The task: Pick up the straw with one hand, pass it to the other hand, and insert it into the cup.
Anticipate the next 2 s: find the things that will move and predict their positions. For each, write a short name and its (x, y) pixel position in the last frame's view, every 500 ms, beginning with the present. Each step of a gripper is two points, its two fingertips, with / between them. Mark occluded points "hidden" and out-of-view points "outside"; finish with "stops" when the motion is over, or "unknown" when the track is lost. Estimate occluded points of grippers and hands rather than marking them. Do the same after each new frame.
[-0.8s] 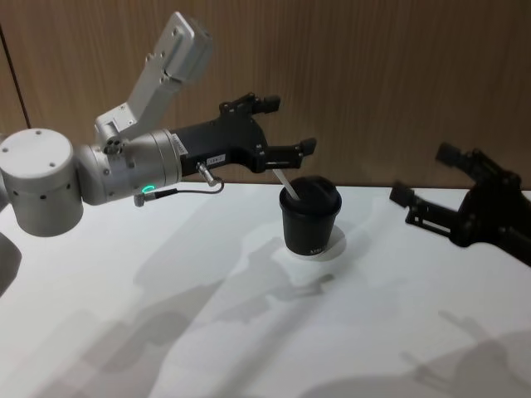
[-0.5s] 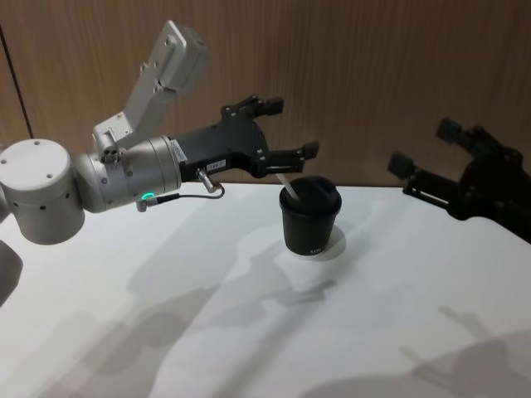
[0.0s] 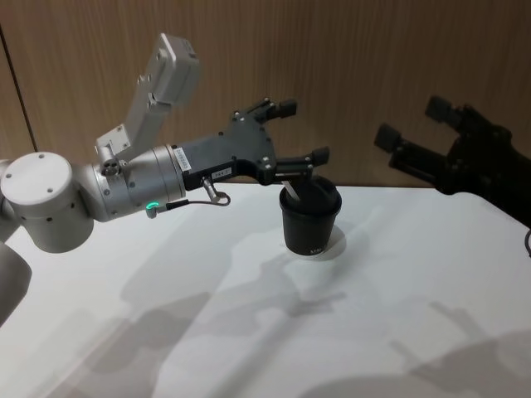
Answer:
robot's left gripper: (296, 104)/(327, 151) (305, 108)/(334, 155) (310, 112)/(339, 160) (310, 116)/(340, 164) (309, 117)/(338, 165)
robot's right gripper: (380, 132)/(430, 104) (367, 113)/(419, 85) (363, 103)/(416, 72) (358, 114)/(412, 80) (352, 131)/(405, 94)

